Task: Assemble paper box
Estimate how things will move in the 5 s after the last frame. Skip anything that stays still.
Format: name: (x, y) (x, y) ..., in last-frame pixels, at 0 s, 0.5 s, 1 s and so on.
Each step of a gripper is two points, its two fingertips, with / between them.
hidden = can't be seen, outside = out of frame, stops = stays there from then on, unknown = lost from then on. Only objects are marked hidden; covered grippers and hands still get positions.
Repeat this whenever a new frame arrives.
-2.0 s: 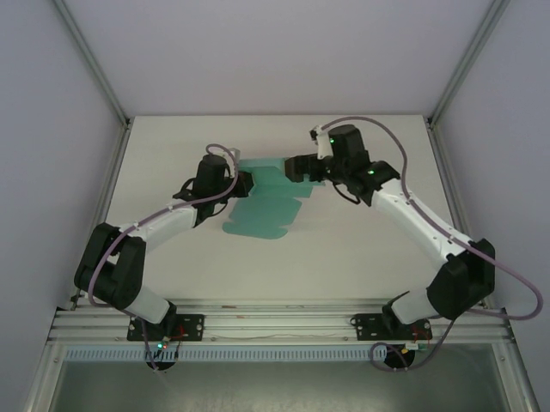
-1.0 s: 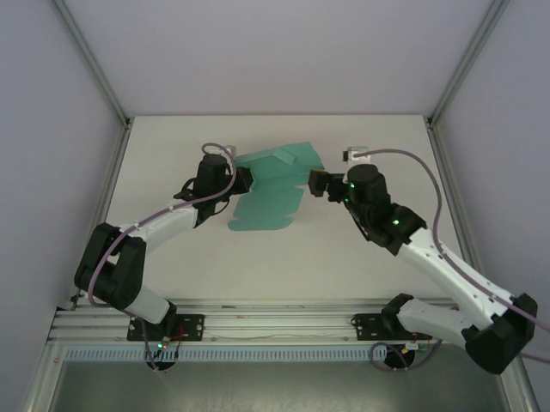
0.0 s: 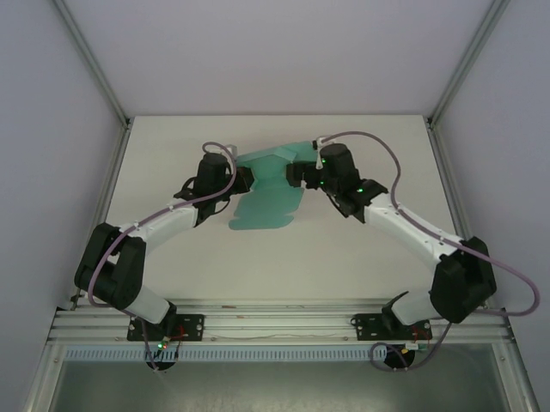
teal paper box: (270, 182) (264, 183) (270, 182) (267, 190) (263, 193) (262, 191) (264, 188) (266, 187) stops
robot's left gripper: (252, 171)/(253, 171) (245, 172)/(246, 171) (249, 171)/(251, 171) (253, 173)/(254, 173) (250, 172)/(251, 172) (241, 174)/(243, 174) (244, 175)/(246, 175) (244, 178)/(246, 178) (245, 184)/(246, 183) (245, 175)/(247, 175) (249, 173)/(250, 173)
robot's right gripper: (288, 171)/(317, 161) (283, 166)/(315, 156) (310, 170)/(345, 159) (324, 155)/(346, 148) (287, 180)/(298, 170) (281, 185)/(296, 172) (288, 170)/(296, 165) (297, 163)/(297, 163) (301, 160)/(302, 159) (298, 164)/(317, 155) (338, 150)/(370, 145)

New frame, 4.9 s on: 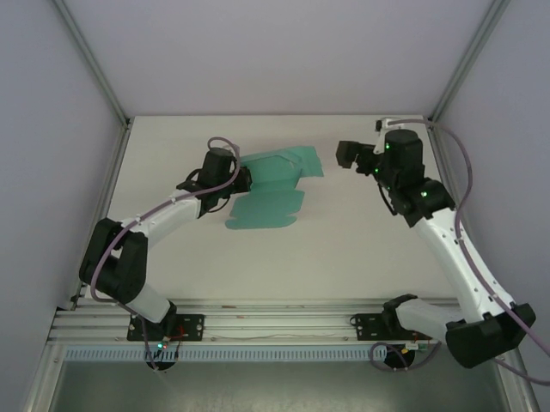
teal paper box: (269, 185) (266, 186) (263, 187) (265, 186) (274, 184) (280, 181) (281, 180) (280, 179) stops
robot's left gripper: (248, 174)/(250, 174) (247, 172)/(249, 172) (247, 172)/(249, 172) (243, 175)/(245, 175) (247, 179)/(249, 179) (254, 175)/(256, 175) (256, 177)/(257, 177) (256, 177)/(257, 177) (256, 173)/(258, 172) (259, 168)/(261, 168) (258, 169)/(260, 168)
robot's right gripper: (338, 149)/(372, 143) (303, 171)/(318, 162) (277, 179)/(288, 169) (277, 167)/(283, 164) (290, 165)/(292, 164) (298, 161)/(302, 160) (294, 160)/(304, 157) (292, 160)/(299, 158) (300, 155)/(302, 155) (305, 149)/(306, 149) (301, 151)/(304, 150)

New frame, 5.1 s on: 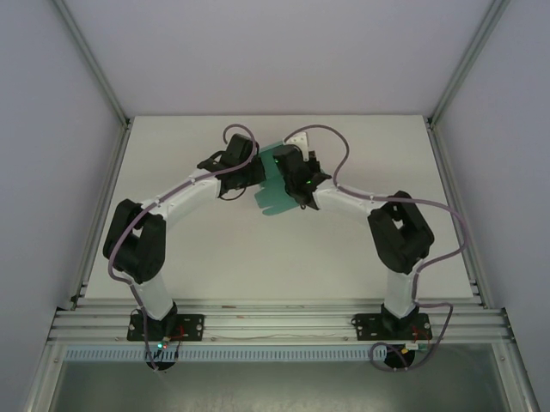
teal paper box: (283, 176) (278, 190) (273, 205) (269, 219) (271, 222) (274, 219) (273, 218) (272, 218) (271, 214) stops
robot's left gripper: (258, 171)/(259, 171) (251, 174)/(253, 174) (253, 204)/(254, 204) (250, 218)/(251, 218) (245, 211)/(247, 212) (254, 180)/(280, 197) (222, 172)/(256, 179) (206, 181)/(239, 180) (188, 201)/(220, 195) (193, 191)/(225, 185) (200, 188)/(231, 182)
robot's right gripper: (299, 154)/(305, 152) (295, 165)/(325, 151) (326, 172)/(358, 167) (333, 183)/(365, 179) (333, 186)/(365, 183) (334, 190)/(366, 186) (322, 196)/(351, 188) (299, 202)/(322, 193) (272, 204)/(282, 195) (299, 202)/(299, 202) (281, 221)/(293, 225)

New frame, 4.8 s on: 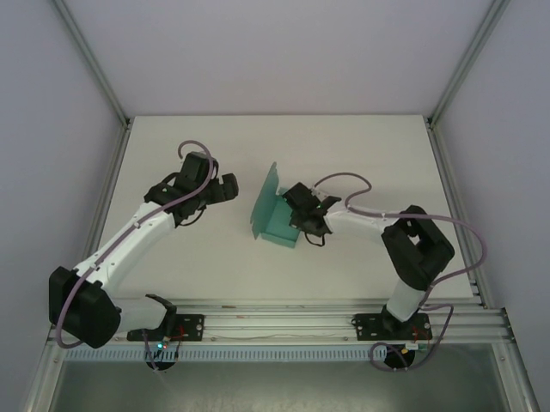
teal paper box: (277, 212) (269, 212) (269, 212) (282, 203) (295, 191) (299, 190) (298, 192) (298, 192) (296, 187) stops
robot's left gripper: (198, 188)/(230, 182) (195, 194)/(227, 189) (226, 214)/(250, 220) (257, 202)/(258, 202) (265, 181)/(265, 182) (267, 183)/(268, 184) (269, 184)/(270, 185) (271, 184)/(272, 185) (271, 182)/(272, 183) (272, 176)/(273, 177) (271, 177)/(272, 178)
robot's right gripper: (297, 221)/(300, 222) (287, 204)/(310, 208) (300, 201)/(330, 201) (307, 203)/(336, 202) (339, 180)/(360, 180) (325, 183)/(337, 177) (317, 194)/(324, 188) (312, 194)/(319, 189) (317, 190)/(318, 189) (318, 184)/(320, 183) (314, 185)/(327, 176)

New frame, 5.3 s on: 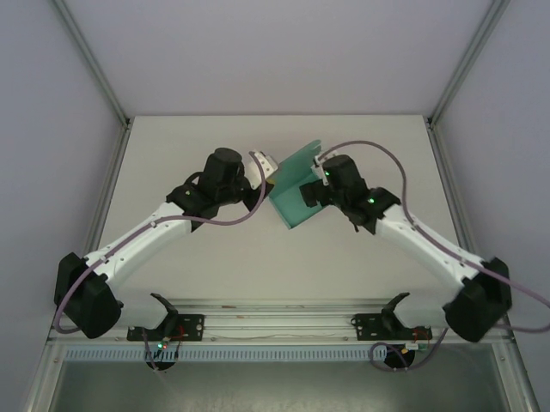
teal paper box: (298, 186) (291, 210) (290, 219) (292, 219) (292, 220) (294, 211) (297, 190) (295, 183) (293, 188) (291, 190) (288, 191)
robot's left gripper: (273, 179)/(273, 180) (275, 205)/(276, 206) (277, 193)/(276, 199) (272, 180)/(269, 208) (265, 187)/(265, 205) (267, 196)/(267, 197) (273, 163)/(274, 163) (274, 164)/(275, 164) (275, 174)/(275, 174) (271, 192)/(274, 193) (246, 189)/(275, 190)
robot's right gripper: (305, 189)/(333, 170) (334, 178)/(366, 169) (326, 192)/(355, 185) (317, 198)/(339, 178) (315, 204)/(319, 193) (319, 202)/(319, 201) (318, 174)/(318, 174) (311, 170)/(312, 170) (310, 181)/(311, 181) (309, 197)/(309, 197) (308, 198)/(308, 198)

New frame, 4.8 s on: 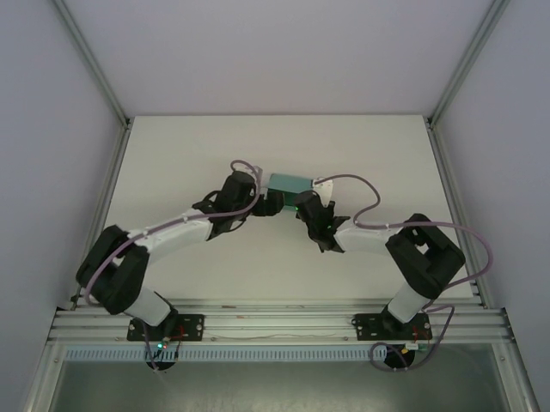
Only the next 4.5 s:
robot's left gripper: (256, 195)/(281, 196) (244, 157)/(272, 152) (268, 180)/(285, 178) (271, 181)/(284, 180) (270, 183)/(283, 181) (267, 188)/(280, 185) (265, 192)/(277, 190) (268, 193)/(272, 192) (266, 194)/(268, 193) (263, 192)/(267, 190)
robot's right gripper: (308, 198)/(309, 198) (307, 198)/(307, 197) (304, 208)/(312, 206) (307, 210)/(336, 205) (303, 183)/(325, 186) (296, 201)/(301, 203) (301, 203)/(312, 205) (300, 199)/(322, 207) (292, 195)/(310, 203) (289, 192)/(297, 197)

